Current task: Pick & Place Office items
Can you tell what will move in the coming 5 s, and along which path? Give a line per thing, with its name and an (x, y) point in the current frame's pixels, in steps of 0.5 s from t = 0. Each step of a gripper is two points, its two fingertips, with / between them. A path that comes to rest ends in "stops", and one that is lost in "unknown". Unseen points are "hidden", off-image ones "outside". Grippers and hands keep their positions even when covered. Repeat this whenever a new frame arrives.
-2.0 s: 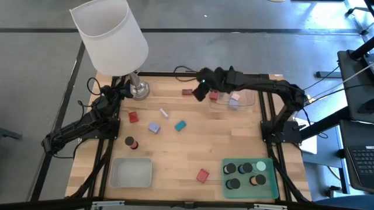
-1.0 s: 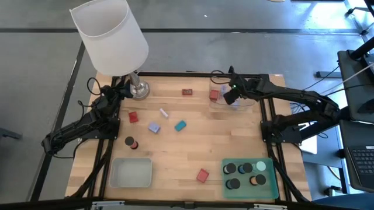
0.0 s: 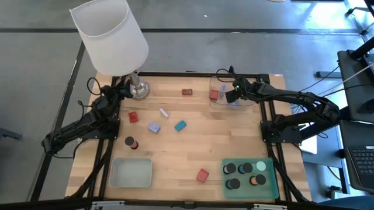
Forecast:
robot's right gripper: (233, 92)/(239, 90) (229, 94)/(234, 92) (211, 97)/(214, 91) (203, 114)/(203, 108) (196, 129)/(197, 124) (193, 133)/(197, 129) (186, 139)/(191, 136) (173, 135)/(179, 134) (177, 137)/(183, 137) (189, 152)/(196, 155) (195, 159)/(203, 163)

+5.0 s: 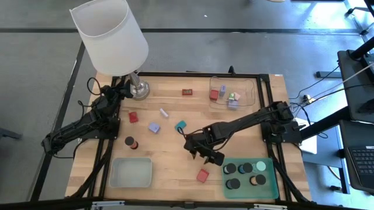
small red box: (203, 176) (203, 176) (203, 176) (202, 175) (202, 175) (202, 171) (208, 152) (214, 133) (226, 106) (227, 87) (219, 89)
robot's right gripper: (195, 159)/(203, 163) (196, 164)/(209, 172) (195, 169)/(208, 178) (196, 169)/(209, 178) (194, 169)/(207, 178) (196, 171)/(204, 176) (195, 168)/(202, 173) (203, 140)/(210, 144) (223, 104)/(230, 108) (224, 84)/(231, 87) (216, 88)/(223, 90)

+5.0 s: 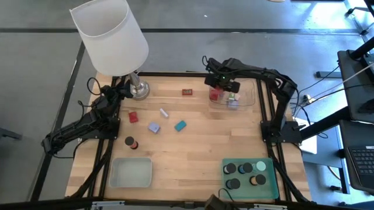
robot's right gripper: (216, 88)/(223, 90) (213, 90)/(221, 92) (212, 90)/(224, 93) (206, 88)/(219, 90) (189, 99)/(201, 97) (183, 112)/(195, 109) (180, 113)/(191, 107) (183, 101)/(194, 91) (187, 99)/(194, 85) (180, 107)/(184, 93) (192, 95)/(197, 80)

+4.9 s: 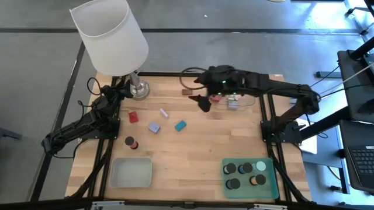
robot's left gripper: (125, 80)/(130, 80) (125, 80)/(130, 80) (124, 80)/(129, 79) (137, 84)/(136, 88) (160, 100)/(163, 105) (160, 111)/(168, 116) (136, 120)/(146, 122) (127, 119)/(139, 117) (129, 123)/(140, 119) (129, 116)/(140, 113) (136, 117)/(143, 114)
robot's right gripper: (189, 97)/(194, 83) (209, 91)/(216, 78) (228, 93)/(235, 85) (231, 94)/(237, 86) (231, 94)/(237, 86) (231, 95)/(237, 87) (231, 96)/(237, 87) (230, 102)/(234, 92) stops

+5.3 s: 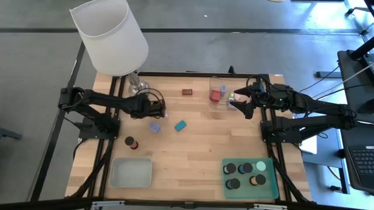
small red box: hidden (190, 93) (213, 100) (213, 113) (212, 118) (211, 119) (211, 121) (217, 118) (230, 94) (227, 96) (223, 98)
robot's left gripper: (150, 109)/(157, 106) (190, 89)/(194, 88) (214, 94)/(217, 98) (217, 111)/(217, 115) (216, 115)/(216, 119) (215, 116)/(215, 119) (215, 117)/(214, 119) (213, 96)/(215, 99) (206, 88)/(212, 90) (211, 93)/(215, 95) (212, 98)/(215, 101)
robot's right gripper: (230, 102)/(234, 92) (230, 103)/(233, 93) (231, 110)/(231, 99) (228, 118)/(225, 102) (217, 128)/(212, 111) (213, 128)/(208, 115) (211, 124)/(209, 118) (219, 123)/(217, 119) (230, 98)/(233, 95) (229, 99)/(232, 97) (226, 100)/(230, 96)

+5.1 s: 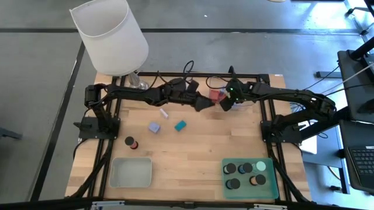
lavender block: (154, 127) (154, 127) (154, 127) hidden hidden hidden hidden (200, 96) (202, 96) stops
robot's left gripper: (212, 101)/(215, 104) (206, 127)/(206, 133) (175, 143)/(172, 151) (157, 128)/(151, 136) (157, 124)/(152, 131) (157, 124)/(154, 131) (182, 108)/(182, 116) (198, 91)/(202, 100) (201, 93)/(204, 101) stops
robot's right gripper: (225, 101)/(230, 97) (224, 99)/(230, 95) (226, 98)/(232, 94) (226, 98)/(232, 94) (226, 97)/(232, 94) (226, 97)/(232, 94) (224, 97)/(230, 95) (215, 93)/(218, 91) (205, 98)/(209, 96) (201, 99)/(204, 97) (200, 100)/(202, 99)

